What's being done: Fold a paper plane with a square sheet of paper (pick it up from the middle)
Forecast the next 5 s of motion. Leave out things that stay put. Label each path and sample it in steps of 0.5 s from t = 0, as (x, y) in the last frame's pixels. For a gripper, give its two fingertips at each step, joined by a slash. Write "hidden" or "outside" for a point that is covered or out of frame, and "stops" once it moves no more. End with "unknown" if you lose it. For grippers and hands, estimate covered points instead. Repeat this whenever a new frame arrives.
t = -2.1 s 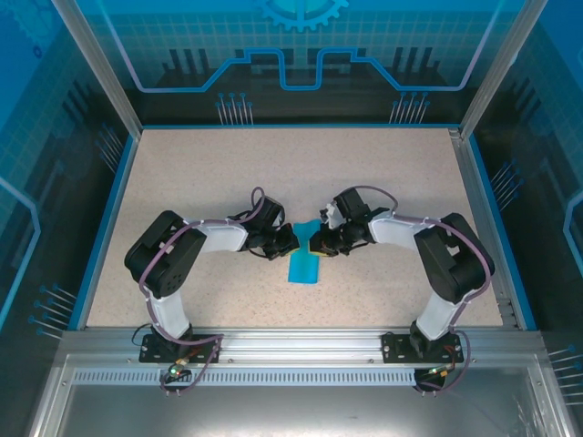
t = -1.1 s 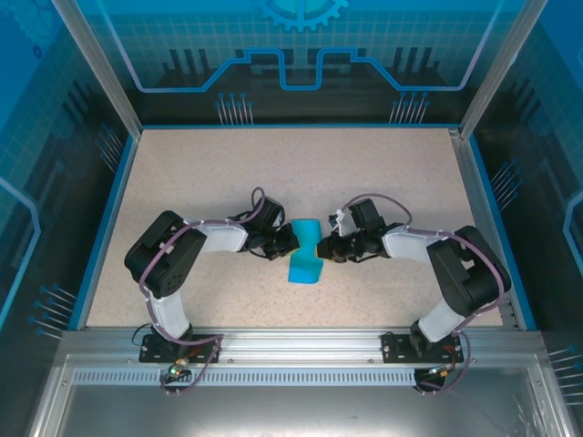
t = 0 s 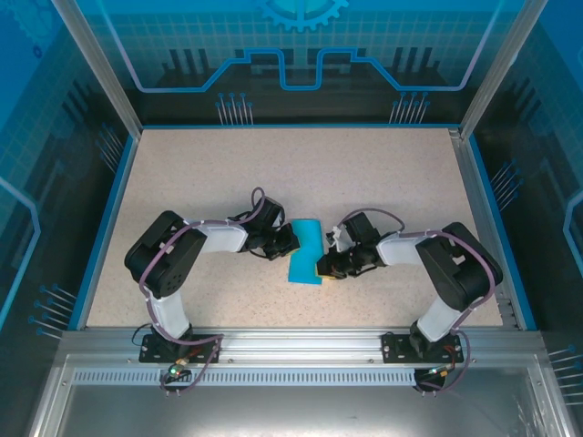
robot's right gripper: (316, 274)/(318, 274) (316, 273)/(318, 274) (319, 281)/(322, 282) (318, 275)/(320, 276) (317, 278)/(319, 279) (320, 274)/(322, 275) (315, 250)/(317, 251) (317, 253)/(319, 254) (317, 243)/(319, 244) (317, 237)/(320, 238) (317, 233)/(320, 234)

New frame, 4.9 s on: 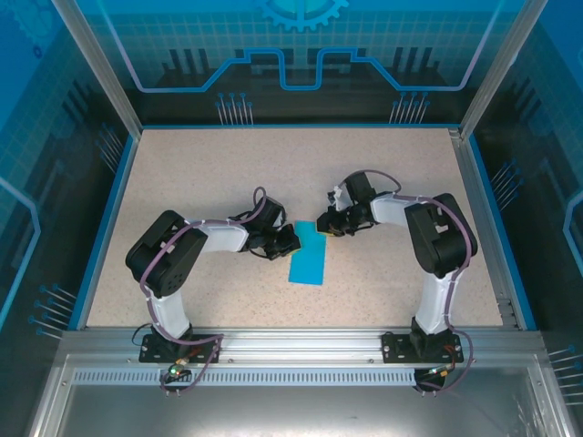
robot's left gripper: (298, 249)/(298, 249) (298, 249)/(299, 249) (298, 250)/(299, 249) (298, 250)/(298, 250) (298, 250)/(299, 250) (295, 250)/(300, 247) (284, 243)/(293, 237) (286, 244)/(295, 237) stops
robot's right gripper: (316, 231)/(318, 231) (317, 226)/(319, 227) (319, 227)/(321, 228) (319, 222)/(322, 223) (321, 227)/(323, 229) (326, 219)/(332, 221) (327, 247)/(337, 251) (319, 248)/(329, 251) (318, 248)/(328, 252) (314, 253)/(324, 257) (314, 256)/(324, 260)

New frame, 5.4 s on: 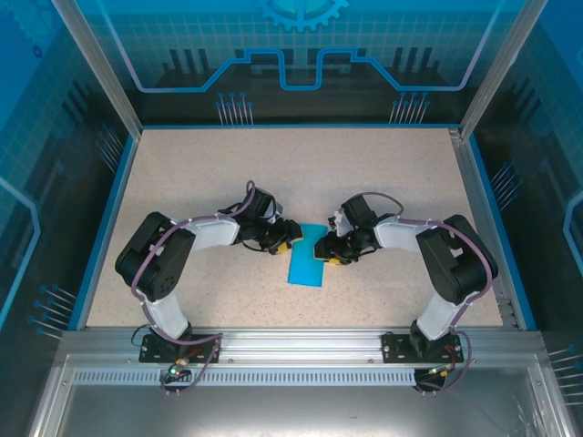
blue paper sheet: (308, 255) (308, 255) (308, 254) (309, 250) (308, 244) (307, 238) (308, 238) stops
robot's left gripper: (291, 247)/(302, 239) (292, 251)/(304, 244) (296, 251)/(304, 245) (303, 243)/(304, 242) (313, 208)/(313, 208) (311, 209)/(311, 209) (313, 229)/(313, 229) (313, 229)/(313, 229) (313, 230)/(313, 229) stops
robot's right gripper: (315, 257)/(325, 260) (316, 257)/(325, 260) (316, 257)/(325, 260) (320, 249)/(330, 253) (340, 223)/(362, 229) (352, 228)/(377, 235) (336, 239)/(356, 241) (304, 270)/(326, 256) (292, 265)/(313, 252) (298, 263)/(309, 256) (303, 260)/(303, 260)

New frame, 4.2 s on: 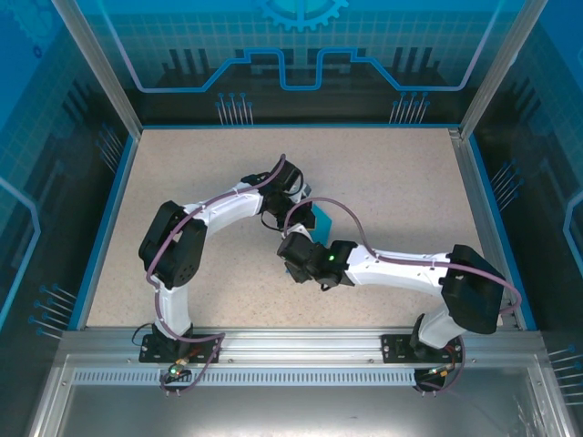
robot's left gripper: (313, 230)/(313, 229) (313, 230)/(313, 229) (293, 234)/(308, 231) (294, 253)/(298, 252) (298, 264)/(299, 263) stops
robot's right gripper: (296, 264)/(311, 255) (302, 261)/(307, 258) (308, 258)/(308, 258) (312, 254)/(312, 254) (317, 259)/(317, 259) (319, 257)/(320, 257) (319, 254)/(321, 253) (322, 256)/(324, 255) stops

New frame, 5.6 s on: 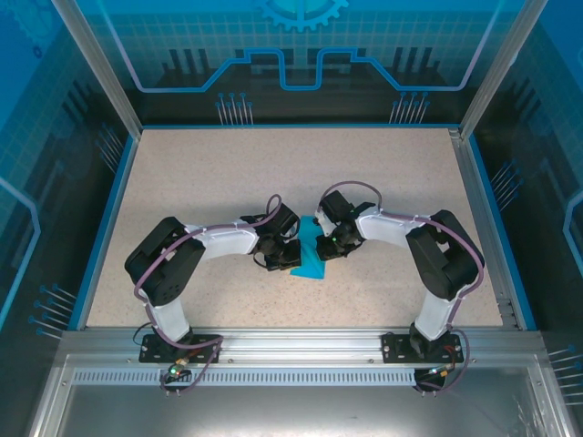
robot's left gripper: (296, 266)/(297, 266) (296, 254)/(296, 254) (310, 247)/(310, 247) (309, 253)/(310, 253) stops
robot's right gripper: (322, 257)/(325, 256) (323, 257)/(325, 256) (323, 257)/(325, 256) (323, 257)/(325, 256) (320, 254)/(328, 252) (314, 258)/(315, 258) (312, 267)/(313, 267) (314, 271)/(317, 271) (320, 276)/(322, 276) (324, 281)/(326, 281) (329, 275)/(331, 276)

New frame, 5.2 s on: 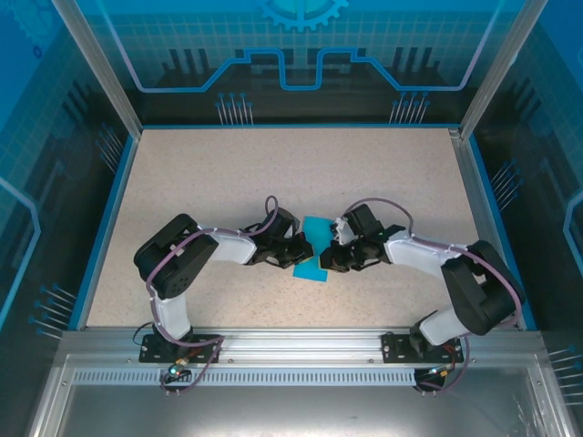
robot's left gripper: (312, 256)/(312, 256) (313, 255)/(314, 255) (314, 256)/(316, 255) (308, 250)/(308, 250) (293, 241)/(293, 241) (314, 246)/(314, 246) (311, 252)/(311, 252) stops
robot's right gripper: (320, 266)/(321, 267) (320, 274)/(321, 274) (321, 275)/(321, 275) (322, 275)/(322, 275) (321, 275)/(321, 275) (322, 274)/(322, 274) (318, 262)/(318, 262) (314, 267)/(314, 267) (317, 273)/(319, 273) (331, 281)/(336, 282) (328, 259)/(335, 262)

